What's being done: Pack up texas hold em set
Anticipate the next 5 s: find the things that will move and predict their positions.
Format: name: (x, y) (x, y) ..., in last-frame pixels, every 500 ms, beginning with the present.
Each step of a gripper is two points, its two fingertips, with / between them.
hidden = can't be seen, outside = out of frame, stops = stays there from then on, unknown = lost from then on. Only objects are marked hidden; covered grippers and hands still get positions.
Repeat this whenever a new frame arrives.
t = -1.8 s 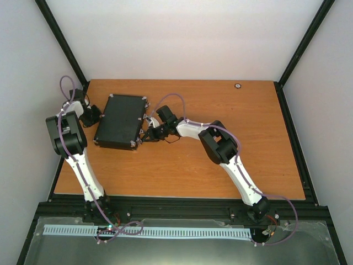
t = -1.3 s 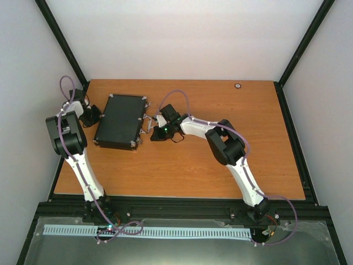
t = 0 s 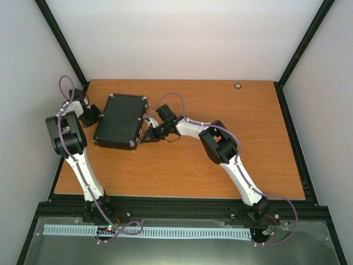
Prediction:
black poker case: (121, 122) (120, 122) (120, 122) (120, 122) (120, 122) (120, 121) (121, 121) (122, 122) (123, 123) (127, 124) (139, 125)
robot's left gripper: (101, 119)/(101, 119) (101, 119)/(101, 119) (101, 119)/(101, 119) (101, 119)/(101, 119) (101, 119)/(101, 119) (101, 119)/(101, 119) (101, 119)/(101, 119) (102, 121)/(102, 121) (107, 117)/(107, 117) (110, 116)/(110, 116) (120, 120)/(120, 120)
robot's right gripper: (141, 142)/(141, 142) (141, 142)/(142, 142) (146, 146)/(146, 145) (140, 145)/(141, 145) (139, 144)/(139, 144) (137, 144)/(137, 144) (137, 146)/(137, 146) (140, 147)/(140, 147) (141, 145)/(141, 145) (143, 144)/(144, 144) (155, 146)/(155, 146)

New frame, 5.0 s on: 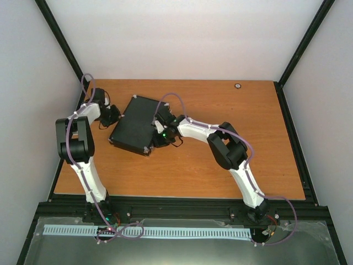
robot's left gripper: (120, 120)/(120, 120) (124, 118)/(124, 118) (125, 114)/(126, 113) (127, 113)/(127, 113) stops
robot's right gripper: (155, 146)/(155, 146) (165, 147)/(166, 147) (172, 100)/(173, 100) (167, 107)/(168, 107) (171, 116)/(171, 116) (176, 122)/(177, 122) (174, 117)/(175, 117) (174, 117)/(174, 117) (170, 113)/(171, 114) (180, 117)/(180, 117) (172, 120)/(172, 120)

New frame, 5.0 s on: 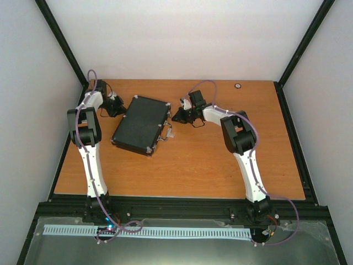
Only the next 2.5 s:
robot's left gripper: (128, 111)/(128, 111) (128, 111)/(128, 111) (127, 111)/(127, 111) (123, 111)/(125, 109) (109, 109)/(121, 97) (99, 91)/(114, 81)
robot's right gripper: (172, 120)/(172, 120) (169, 117)/(169, 117) (163, 118)/(163, 118) (167, 118)/(169, 119) (173, 110)/(190, 112) (182, 103)/(201, 102)

